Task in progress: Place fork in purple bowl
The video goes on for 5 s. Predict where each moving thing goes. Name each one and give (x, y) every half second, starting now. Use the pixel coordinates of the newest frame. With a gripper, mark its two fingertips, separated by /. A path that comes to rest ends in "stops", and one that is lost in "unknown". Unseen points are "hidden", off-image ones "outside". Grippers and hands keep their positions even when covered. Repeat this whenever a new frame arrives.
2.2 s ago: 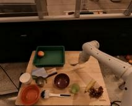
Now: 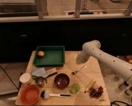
metal fork: (79, 70) (79, 70) (79, 70) (79, 70) (79, 70) (78, 69) (78, 68) stops
robot's right gripper: (79, 67)/(75, 61) (79, 67)/(76, 62) (81, 70)/(75, 61) (82, 73)/(76, 62) (81, 73)/(76, 63) (79, 71)/(77, 66) (78, 68)/(78, 68) (78, 69)/(78, 68) (78, 69)/(78, 68) (78, 69)/(78, 68) (80, 72)/(77, 65)

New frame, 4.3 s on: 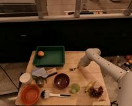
robot's right gripper: (78, 69)/(78, 68) (79, 70)/(77, 66) (81, 74)/(76, 63) (81, 74)/(76, 63) (81, 74)/(76, 63) (80, 72)/(77, 65) (81, 73)/(76, 63) (79, 69)/(72, 58) (78, 68)/(71, 57) (78, 68)/(71, 58) (79, 69)/(73, 59)

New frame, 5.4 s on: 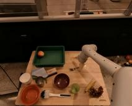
robot's right gripper: (79, 70)/(74, 61) (77, 68)/(76, 64) (77, 66)/(77, 66) (77, 66)/(77, 66) (78, 66)/(77, 66) (78, 66)/(77, 66) (78, 66)/(77, 66) (78, 66)/(77, 66) (78, 66)/(77, 66) (78, 67)/(77, 65) (80, 70)/(76, 62)

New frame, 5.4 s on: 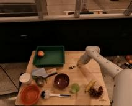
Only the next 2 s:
robot's right gripper: (80, 71)/(75, 61) (81, 71)/(76, 61) (79, 69)/(73, 58) (79, 63)/(71, 53) (79, 64)/(71, 53)

